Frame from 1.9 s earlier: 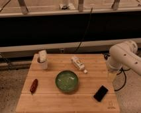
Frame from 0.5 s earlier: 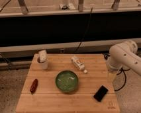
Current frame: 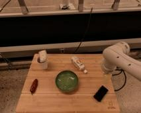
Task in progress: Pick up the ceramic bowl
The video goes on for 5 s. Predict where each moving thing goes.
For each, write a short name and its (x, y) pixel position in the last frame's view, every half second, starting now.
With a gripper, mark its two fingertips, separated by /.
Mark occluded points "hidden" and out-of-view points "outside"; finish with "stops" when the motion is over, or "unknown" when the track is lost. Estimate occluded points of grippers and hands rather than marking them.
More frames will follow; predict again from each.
robot's right gripper: (105, 82)/(100, 67) (102, 83)/(95, 68) (98, 84)/(89, 69) (94, 84)/(83, 71) (92, 84)/(80, 72) (90, 84)/(77, 73) (89, 83)/(75, 74) (88, 83)/(73, 74) (86, 84)/(72, 77) (84, 86)/(70, 80) (85, 88)/(70, 82)

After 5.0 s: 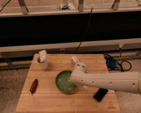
green ceramic bowl: (67, 82) (67, 82) (67, 82) (67, 82) (67, 82) (67, 81) (68, 82) (69, 83) (69, 82) (70, 82) (70, 81)
robot's right gripper: (85, 88)/(70, 82) (85, 89)/(71, 84) (86, 90)/(71, 84) (86, 90)/(72, 84) (86, 90)/(72, 85) (82, 89)/(76, 86) (80, 87)/(78, 86) (80, 86)/(79, 86) (81, 86)/(79, 85) (81, 84)/(79, 84) (81, 83)/(80, 83)

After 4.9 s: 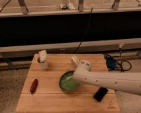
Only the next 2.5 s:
robot's right gripper: (81, 83)/(79, 83) (81, 82)/(80, 82) (80, 81)/(79, 81) (80, 81)/(78, 81) (79, 81)/(78, 80) (79, 80)/(77, 80)

